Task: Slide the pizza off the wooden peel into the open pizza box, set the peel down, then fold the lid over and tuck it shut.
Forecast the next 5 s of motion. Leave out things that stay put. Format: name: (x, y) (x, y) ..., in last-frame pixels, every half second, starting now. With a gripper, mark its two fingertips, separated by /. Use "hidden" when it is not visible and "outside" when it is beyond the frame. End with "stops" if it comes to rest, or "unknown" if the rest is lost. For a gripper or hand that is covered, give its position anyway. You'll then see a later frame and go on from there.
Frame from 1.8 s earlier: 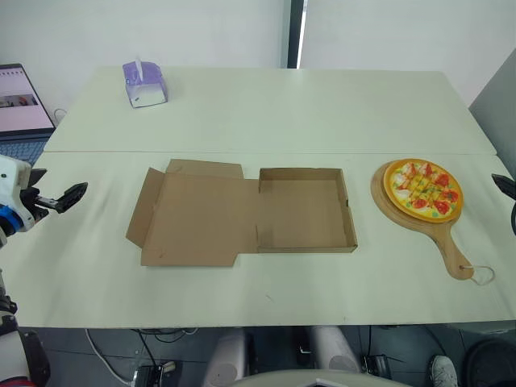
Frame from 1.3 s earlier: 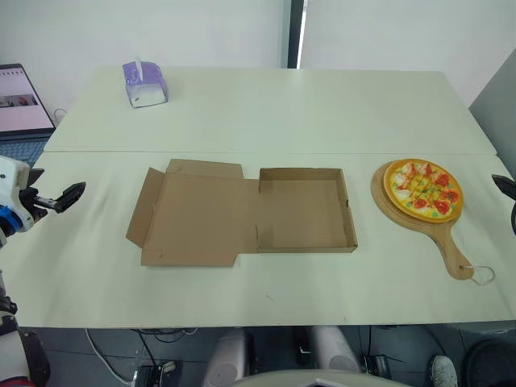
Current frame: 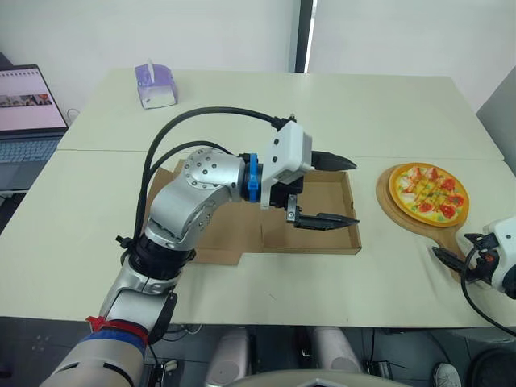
toy pizza: (429, 194) (426, 192) (426, 183) (400, 141) (344, 130) (326, 133) (322, 138) (322, 143) (322, 154) (317, 195) (316, 221)
wooden pizza peel: (426, 211) (424, 209) (422, 201) (399, 159) (347, 144) (329, 145) (326, 149) (325, 153) (327, 153) (328, 155) (357, 151)
left gripper: (357, 167)/(360, 221) (350, 169)/(354, 224) (344, 163)/(349, 216) (313, 132)/(321, 181) (287, 117)/(297, 165) (278, 124)/(288, 171) (277, 126)/(286, 173) (275, 125)/(285, 172) (275, 124)/(285, 172) (275, 124)/(285, 172) (280, 123)/(291, 170)
right gripper: (432, 248)/(464, 235) (434, 243)/(457, 238) (435, 235)/(453, 230) (420, 196)/(438, 186) (381, 179)/(394, 165) (366, 179)/(378, 163) (364, 183)/(376, 166) (364, 187)/(375, 170) (366, 187)/(377, 171) (367, 190)/(378, 173) (391, 188)/(404, 173)

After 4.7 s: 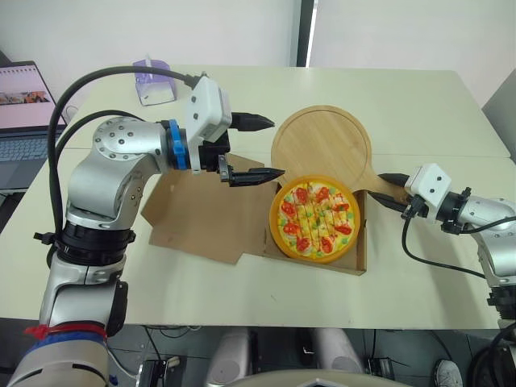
wooden pizza peel: (329, 156) (375, 147) (422, 138) (435, 183) (434, 217) (431, 218) (434, 219) stops
left gripper: (275, 124)/(285, 172) (283, 122)/(295, 169) (291, 120)/(304, 167) (315, 143)/(321, 193) (322, 160)/(325, 211) (275, 181)/(288, 214) (201, 222)/(216, 233) (169, 235)/(170, 244) (176, 232)/(177, 243) (169, 239)/(169, 247) (169, 236)/(170, 243)
right gripper: (368, 192)/(378, 175) (407, 186)/(421, 172) (446, 179)/(464, 169) (456, 222)/(474, 215) (461, 243)/(486, 232) (416, 206)/(443, 178) (307, 189)/(319, 148) (253, 206)/(258, 160) (247, 204)/(253, 159) stops

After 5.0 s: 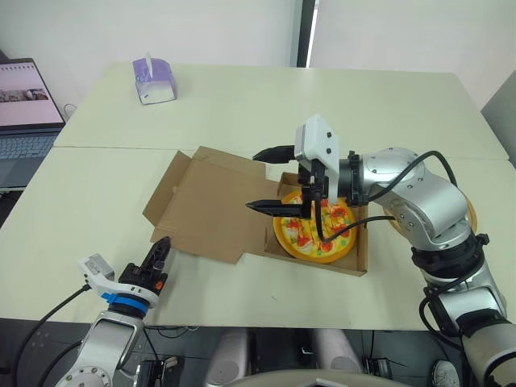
toy pizza: (315, 226) (315, 226) (315, 226) (312, 224) (307, 221) (303, 219) (295, 211) (282, 202) stops
cardboard pizza box: (256, 212) (256, 212) (256, 212) (259, 203) (264, 191) (268, 179) (289, 165) (293, 158) (291, 160) (289, 153) (289, 154)
left gripper: (169, 236)/(170, 243) (170, 236)/(172, 242) (172, 236)/(173, 242) (177, 212)/(178, 217) (182, 181)/(183, 186) (188, 151)/(189, 155) (235, 110)/(235, 114) (251, 98)/(251, 101) (244, 100)/(244, 103) (239, 90)/(239, 94) (240, 92)/(240, 95)
right gripper: (245, 205)/(252, 158) (245, 204)/(253, 158) (246, 203)/(253, 157) (280, 205)/(286, 170) (324, 207)/(326, 186) (367, 209)/(367, 202) (355, 223)/(356, 218) (339, 220)/(341, 214) (336, 187)/(355, 158) (339, 131)/(369, 106) (337, 114)/(359, 98)

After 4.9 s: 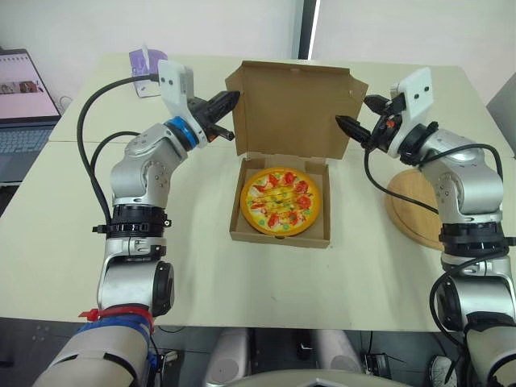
cardboard pizza box: (289, 154) (288, 154) (286, 148) (284, 164) (282, 166) (279, 166) (278, 165) (280, 178) (281, 198) (280, 202) (278, 202)
left gripper: (239, 92)/(239, 95) (242, 93)/(242, 96) (244, 85)/(244, 88) (241, 114)/(241, 117) (238, 119)/(239, 122) (235, 121)/(236, 125) (234, 121)/(235, 124) (234, 140)/(236, 143) (229, 170)/(231, 174) (227, 178)/(230, 182) (199, 185)/(223, 198)
right gripper: (335, 117)/(363, 98) (342, 101)/(346, 98) (339, 85)/(343, 83) (334, 106)/(337, 104) (330, 111)/(333, 108) (325, 112)/(328, 109) (322, 111)/(325, 108) (325, 134)/(329, 132) (330, 168)/(334, 165) (329, 177)/(333, 173) (327, 178)/(331, 174)

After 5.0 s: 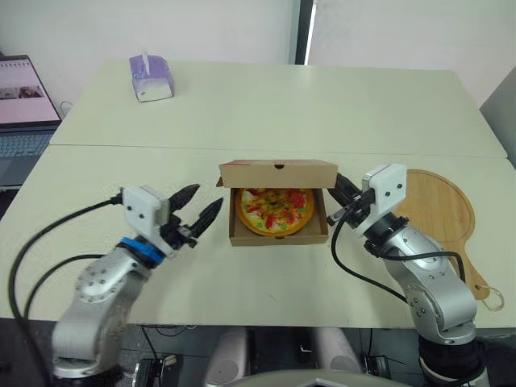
left gripper: (199, 185)/(223, 198) (227, 136)/(232, 141) (240, 155)/(242, 158) (246, 170)/(248, 173) (246, 179)/(248, 182) (246, 187)/(247, 190) (247, 188)/(247, 191) (248, 193)/(248, 195) (249, 197)/(250, 201) (249, 200)/(250, 202) (251, 206)/(252, 208)
right gripper: (327, 178)/(331, 174) (323, 177)/(327, 173) (317, 201)/(327, 184) (336, 236)/(349, 202) (326, 226)/(335, 183) (315, 233)/(319, 190) (312, 225)/(317, 183) (312, 211)/(318, 178) (312, 198)/(319, 175) (319, 204)/(320, 202) (315, 219)/(316, 215)

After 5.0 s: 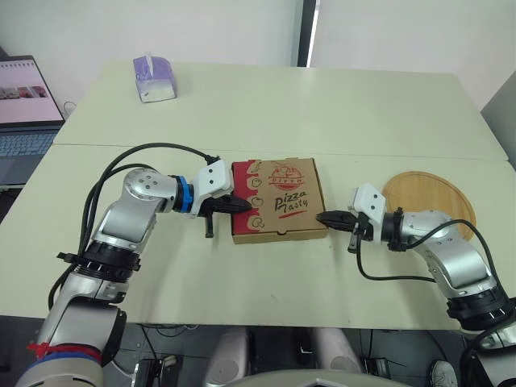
left gripper: (251, 206)/(252, 208) (228, 160)/(239, 178) (232, 173)/(236, 180) (235, 180)/(236, 183) (237, 183)/(237, 186) (239, 186)/(239, 189) (230, 201)/(230, 204) (225, 204)/(225, 207) (228, 194)/(228, 196) (234, 204)/(235, 206) (239, 219)/(239, 222)
right gripper: (315, 219)/(316, 215) (341, 185)/(352, 163) (330, 188)/(334, 180) (325, 189)/(326, 187) (323, 191)/(324, 188) (322, 192)/(322, 190) (324, 207)/(325, 204) (326, 214)/(326, 211) (324, 208)/(325, 205) (318, 218)/(318, 216) (312, 229)/(313, 227)

